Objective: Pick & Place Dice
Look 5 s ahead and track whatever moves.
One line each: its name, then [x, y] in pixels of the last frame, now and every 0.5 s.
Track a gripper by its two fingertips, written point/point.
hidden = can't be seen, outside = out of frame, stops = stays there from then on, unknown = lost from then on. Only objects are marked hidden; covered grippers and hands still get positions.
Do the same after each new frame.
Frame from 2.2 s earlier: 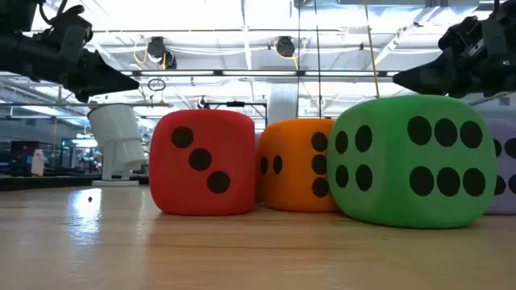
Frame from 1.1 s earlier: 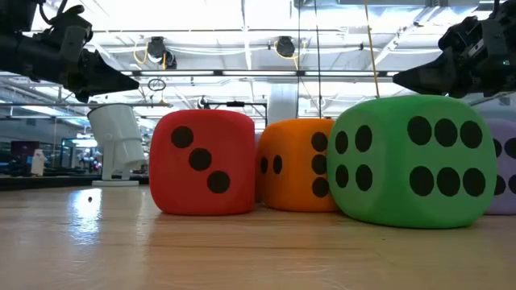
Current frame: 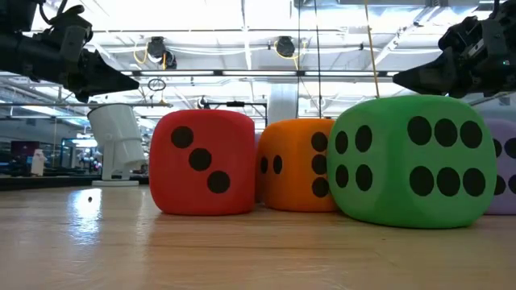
purple foam die: [493, 167] [493, 167] [493, 167] [493, 167] [493, 167] [493, 167] [490, 166] [487, 165] [483, 164] hidden hidden
robot's left gripper: [139, 86]/[139, 85] [140, 82]/[140, 81] [141, 67]/[141, 67] [142, 55]/[142, 55] [143, 54]/[143, 53] [143, 55]/[143, 55] [143, 53]/[143, 53] stops
robot's right gripper: [395, 88]/[395, 88] [395, 88]/[395, 88] [395, 88]/[395, 88] [395, 87]/[395, 87] [387, 58]/[387, 58] [358, 41]/[357, 46] [413, 46]/[394, 66] [449, 66]/[414, 80] [491, 133]/[437, 137] [459, 94]/[416, 108] [439, 88]/[392, 98]

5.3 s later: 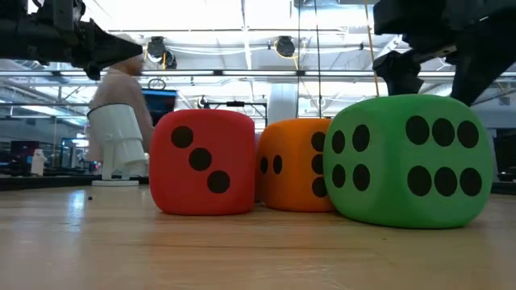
purple foam die: hidden hidden hidden hidden hidden hidden hidden [320, 72] [263, 90] [259, 142] [258, 155]
green foam die: [408, 161] [408, 161] [408, 161] [408, 161] [408, 161] [408, 161] [405, 161] [391, 161] stops
robot's right gripper: [451, 115]/[396, 122] [458, 146]/[402, 143] [443, 145]/[386, 143] [456, 115]/[387, 122] [451, 131]/[386, 133] [464, 158]/[395, 156] [432, 98]/[375, 115] [317, 28]/[308, 49] [256, 83]/[261, 87] [256, 129]/[260, 129] [250, 149]/[254, 146]

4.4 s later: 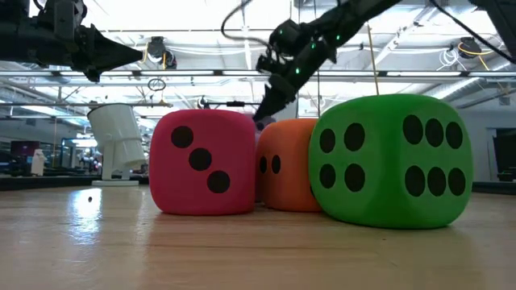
purple foam die: [260, 138] [258, 155] [258, 156] [258, 156] [258, 156] [258, 156] [258, 156] [258, 156] [258, 156] hidden hidden
robot's left gripper: [143, 56]/[143, 56] [143, 58]/[143, 57] [145, 53]/[145, 53] [147, 55]/[147, 55] [191, 78]/[191, 78] [231, 110]/[231, 110] [247, 139]/[247, 139] [239, 123]/[239, 123] [208, 133]/[208, 133] [201, 156]/[201, 156] [226, 162]/[226, 162]
robot's right gripper: [255, 121]/[259, 121] [251, 149]/[254, 146] [251, 150]/[256, 147] [249, 134]/[253, 133] [251, 135]/[253, 134] [251, 136]/[252, 134] [246, 131]/[245, 130] [256, 122]/[257, 118] [279, 106]/[280, 107] [296, 154]/[296, 154] [276, 154]/[276, 154]

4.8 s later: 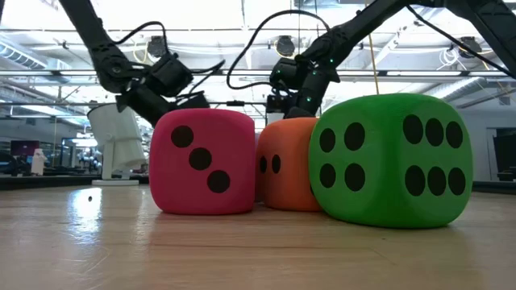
robot's left gripper: [218, 160]/[218, 160] [230, 163]/[230, 163] [225, 164]/[225, 164] [207, 136]/[207, 136] [168, 97]/[168, 97] [173, 69]/[173, 69] [173, 76]/[173, 76] [174, 80]/[174, 80] [189, 83]/[189, 83] [188, 82]/[188, 81] [183, 87]/[183, 86]
robot's right gripper: [283, 158]/[283, 158] [273, 157]/[273, 157] [269, 149]/[269, 149] [285, 114]/[285, 115] [306, 53]/[304, 56] [330, 51]/[328, 53] [334, 57]/[332, 59] [335, 64]/[333, 65] [336, 66]/[335, 67] [342, 13]/[341, 13] [350, 23]/[349, 25]

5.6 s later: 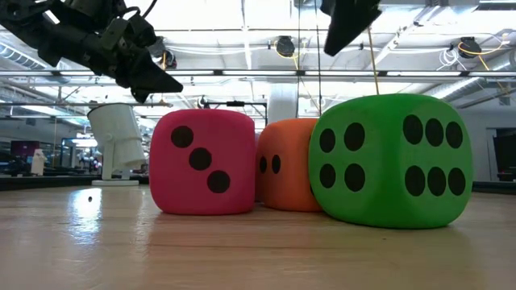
green foam die: [391, 161] [391, 161] [406, 161] [432, 162] [457, 162] [453, 161] [428, 152] [413, 147] [342, 91] hidden hidden
robot's right gripper: [360, 10]/[330, 55] [409, 77]/[351, 106] [415, 123]/[357, 139] [452, 165]/[389, 172] [514, 176]/[446, 181] [472, 183]/[434, 175] [416, 120]/[390, 134] [408, 105]/[382, 123] [333, 62]/[333, 73] [294, 105]/[302, 103] [291, 143]/[297, 135]

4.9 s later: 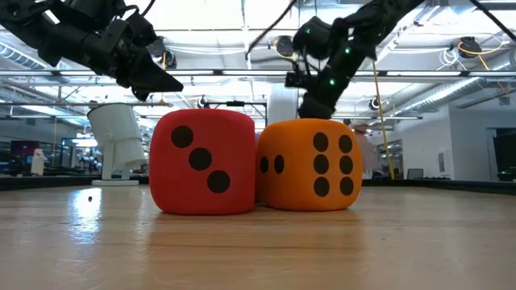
robot's left gripper: [182, 88]/[182, 87] [182, 88]/[182, 87] [183, 88]/[182, 88] [186, 85]/[186, 84] [177, 37]/[177, 36] [177, 43]/[176, 42] [174, 59]/[174, 58] stops
robot's right gripper: [295, 143]/[300, 134] [294, 126]/[303, 115] [298, 123]/[310, 111] [304, 110]/[314, 108] [311, 95]/[323, 101] [320, 126]/[321, 127] [308, 130]/[312, 129] [309, 141]/[312, 141] [317, 151]/[318, 150] [319, 160]/[317, 161] [313, 157]/[312, 157]

